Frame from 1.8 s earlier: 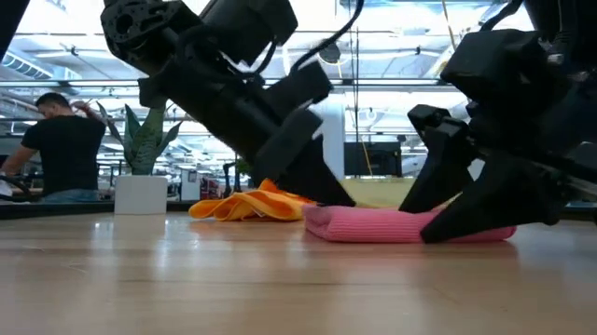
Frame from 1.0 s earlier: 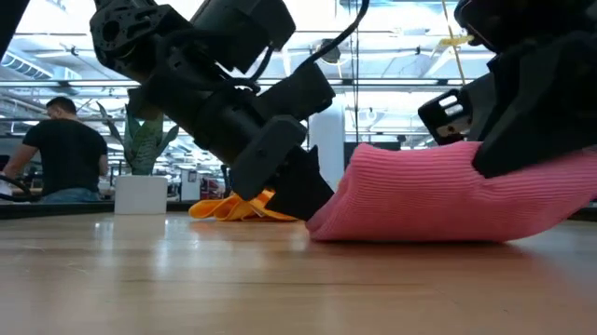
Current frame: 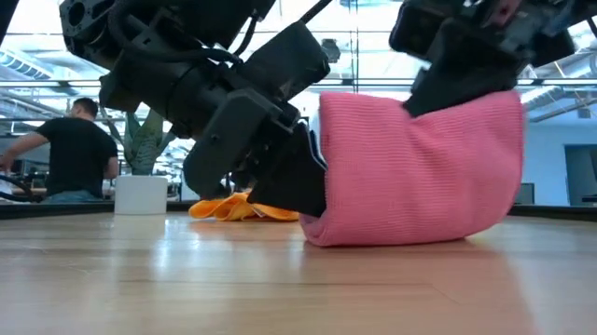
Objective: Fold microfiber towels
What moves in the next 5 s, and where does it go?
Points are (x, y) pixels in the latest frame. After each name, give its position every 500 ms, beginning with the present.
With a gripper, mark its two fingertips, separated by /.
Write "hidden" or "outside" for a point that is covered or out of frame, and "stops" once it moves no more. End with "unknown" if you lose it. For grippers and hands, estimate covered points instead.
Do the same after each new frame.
pink microfiber towel: (413, 171) (403, 184) (393, 196) (382, 208) (376, 207) (368, 207) (356, 210) (342, 213) (340, 215) (347, 211) (350, 212)
robot's left gripper: (360, 212)/(362, 219) (321, 177)/(324, 187) (307, 135)/(310, 141) (320, 121)/(322, 122) (331, 168)/(336, 170) (307, 192)/(310, 197) (301, 196)/(304, 202) (313, 162)/(317, 163) (276, 206)/(278, 210) (276, 206)/(277, 211) (278, 196)/(279, 199)
robot's right gripper: (400, 139)/(399, 140) (391, 179)/(390, 180) (379, 173)/(378, 174) (354, 219)/(353, 220) (346, 203)/(343, 208) (353, 143)/(347, 155) (375, 187)/(372, 191) (362, 218)/(362, 218) (367, 219)/(367, 219) (386, 157)/(377, 161) (367, 216)/(339, 200)

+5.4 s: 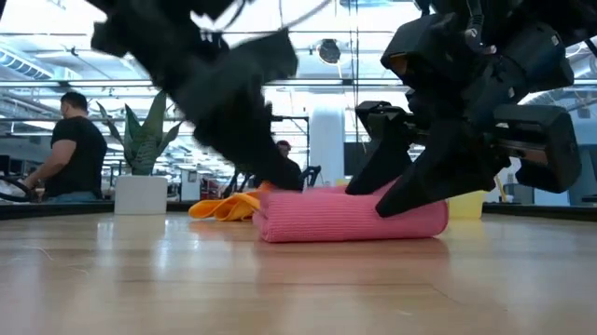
pink microfiber towel: (351, 213) (349, 213) (348, 212) (344, 212) (336, 212) (340, 213) (340, 211) (362, 160) (395, 128) (418, 163) (437, 191)
robot's left gripper: (297, 189)/(300, 189) (288, 225)/(291, 228) (298, 194)/(302, 192) (296, 214)/(300, 214) (296, 222)/(301, 223) (297, 222)/(301, 223) (303, 185)/(307, 183) (247, 153)/(248, 153) (231, 145)/(233, 148) (232, 142)/(234, 144) (235, 140)/(238, 142)
robot's right gripper: (370, 229)/(346, 213) (382, 234)/(347, 212) (374, 272)/(345, 242) (367, 202)/(338, 183) (350, 248)/(333, 220) (348, 233)/(329, 204) (345, 250)/(334, 234) (356, 183)/(355, 182) (389, 115)/(389, 115) (415, 158)/(416, 158) (419, 196)/(419, 195)

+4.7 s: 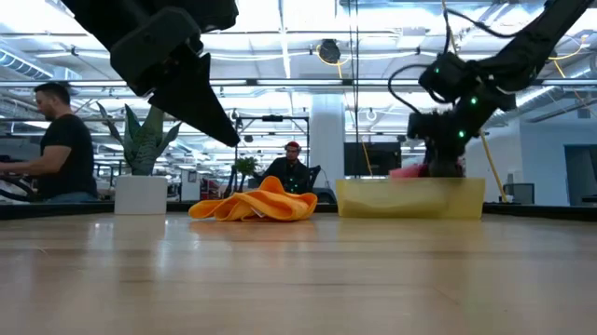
pink microfiber towel: (425, 185) (444, 195) (449, 196) (451, 196) (451, 196) (451, 196) (463, 197) (471, 197) stops
robot's left gripper: (233, 141)/(235, 144) (236, 140)/(238, 142) (236, 140)/(239, 142) (238, 140)/(241, 141) (245, 135)/(249, 136) (246, 135)/(249, 136) (247, 134)/(251, 135) (243, 135)/(247, 136) (225, 155)/(232, 159) (236, 174)/(244, 177) (238, 201)/(246, 205)
robot's right gripper: (421, 180)/(421, 180) (422, 200)/(421, 197) (425, 200)/(425, 191) (423, 173)/(428, 170) (410, 201)/(410, 201) (415, 180)/(415, 180) (452, 204)/(452, 204) (434, 158)/(434, 158) (407, 130)/(407, 130) (407, 123)/(407, 123) (407, 118)/(407, 118)

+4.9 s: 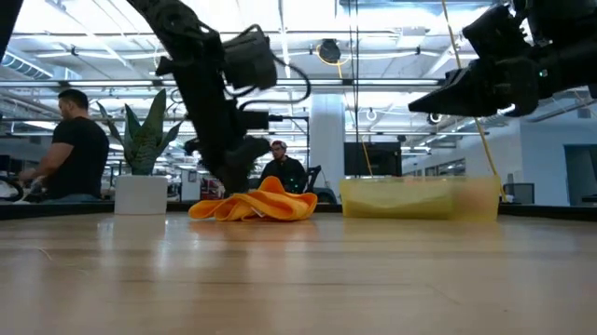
orange microfiber towel: (254, 203) (252, 199) (263, 132) (350, 140) (252, 186) (235, 206) (231, 208) (243, 208) (312, 199) (368, 192) (366, 199)
robot's left gripper: (237, 194)/(245, 197) (236, 187)/(237, 188) (294, 11)/(294, 10) (296, 8)/(296, 7) (203, 114)/(203, 114) (194, 145)/(196, 146) (238, 161)/(240, 163) (275, 176)/(277, 177) (271, 139)/(272, 140) (278, 141)/(279, 142) (343, 79)/(343, 78)
robot's right gripper: (408, 121)/(408, 121) (416, 105)/(416, 105) (429, 83)/(429, 83) (426, 98)/(415, 102) (425, 118)/(411, 121) (373, 194)/(366, 187) (325, 217)/(324, 212) (347, 235)/(347, 235) (397, 171)/(397, 171) (429, 123)/(428, 123) (413, 133)/(412, 133)

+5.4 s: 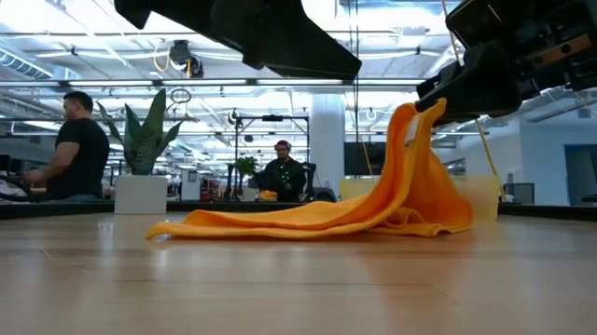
orange microfiber towel: (366, 197) (366, 197) (366, 194) (366, 190) (358, 178) (330, 164) (285, 166) (279, 161) (273, 158) (272, 158) (292, 141)
robot's left gripper: (354, 76)/(356, 70) (372, 100)/(380, 102) (393, 122)/(400, 125) (396, 112)/(405, 112) (396, 105)/(396, 105) (335, 26)/(335, 26) (299, 42)/(300, 42) (305, 10)/(306, 10) (303, 20)/(303, 20) (302, 22)/(303, 22) outside
robot's right gripper: (411, 128)/(410, 128) (410, 127)/(410, 127) (410, 128)/(409, 128) (410, 127)/(409, 128) (418, 113)/(405, 118) (437, 166)/(427, 167) (431, 164)/(419, 167) (420, 178)/(409, 177) (412, 229)/(395, 208) (396, 207)/(392, 195) (403, 178)/(403, 177)

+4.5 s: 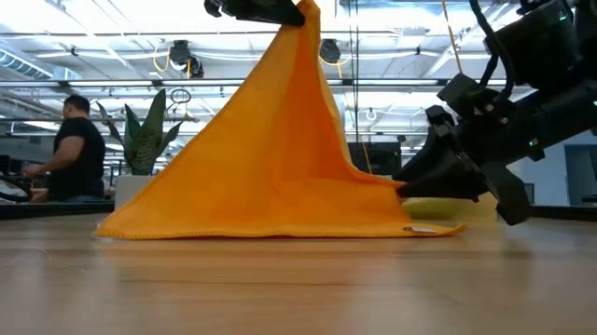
orange microfiber towel: (272, 158) (292, 141) (312, 124) (331, 107) (368, 184) (354, 186) (350, 197) (364, 207) (366, 212) stops
robot's left gripper: (302, 22)/(303, 22) outside outside outside (287, 73)/(287, 74) (270, 113)/(270, 113) (269, 126)/(269, 126) (240, 157)/(237, 159) (244, 152)/(239, 154) (240, 175)/(238, 172) (240, 196)/(239, 195)
robot's right gripper: (396, 207)/(392, 195) (403, 178)/(403, 177) outside outside (438, 72)/(438, 72) (442, 146)/(442, 146) (468, 182)/(468, 182) (490, 208)/(490, 208) stops

